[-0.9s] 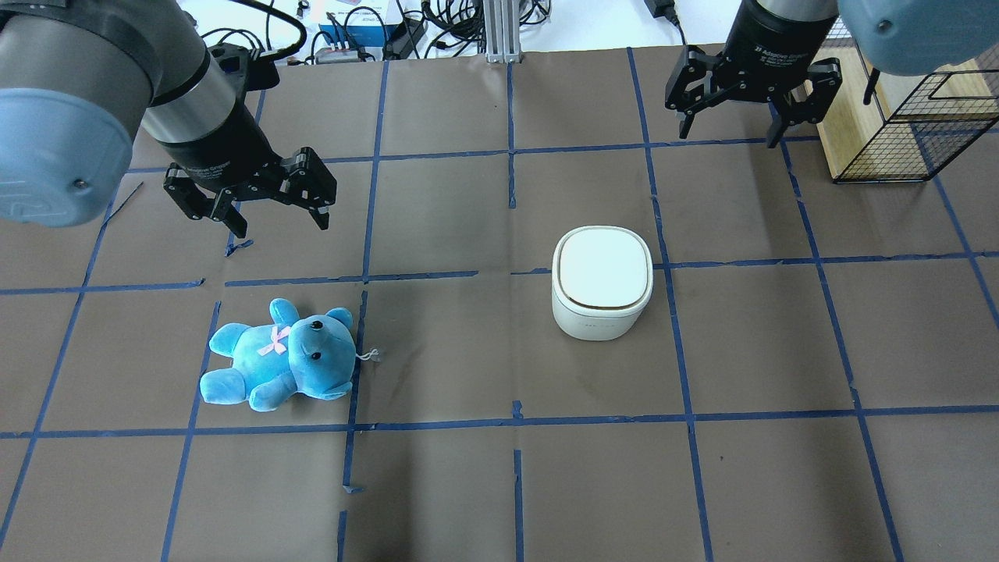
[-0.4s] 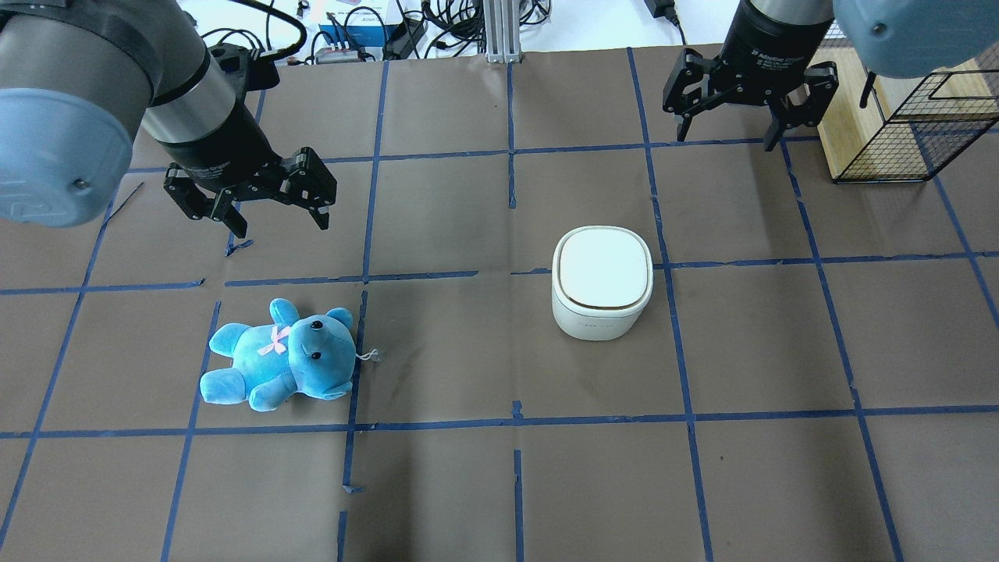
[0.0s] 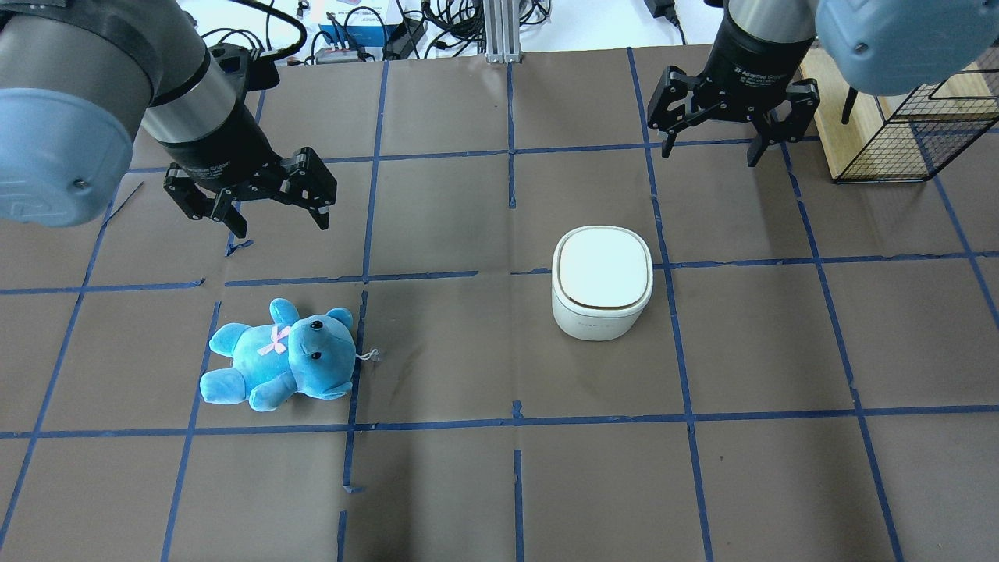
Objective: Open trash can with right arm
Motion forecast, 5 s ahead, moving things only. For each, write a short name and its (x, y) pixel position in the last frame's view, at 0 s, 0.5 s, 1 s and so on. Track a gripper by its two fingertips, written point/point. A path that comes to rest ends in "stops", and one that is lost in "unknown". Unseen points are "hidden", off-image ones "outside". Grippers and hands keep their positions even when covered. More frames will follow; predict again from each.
robot's right gripper: (669, 152)/(748, 160) (621, 187)/(693, 193) (593, 247)/(623, 251) (589, 252)/(589, 252) (586, 251)/(586, 251) (581, 259)/(581, 259) (570, 262)/(570, 262) (571, 265)/(571, 265) (572, 267)/(572, 267) (578, 254)/(578, 254) (610, 195)/(626, 196)

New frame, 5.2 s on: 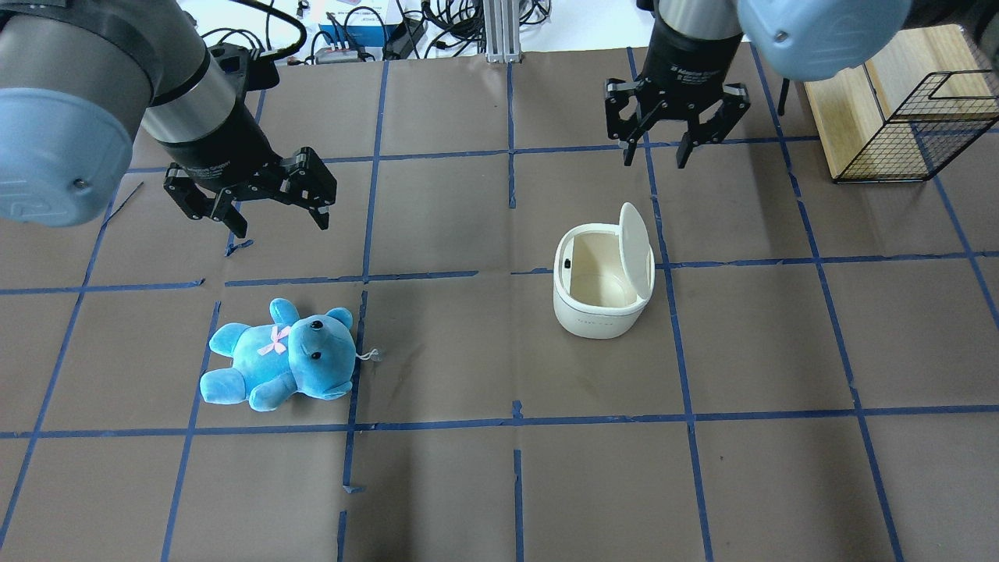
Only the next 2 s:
robot's right gripper: (632, 161)/(678, 163) (677, 131)/(756, 136) stops

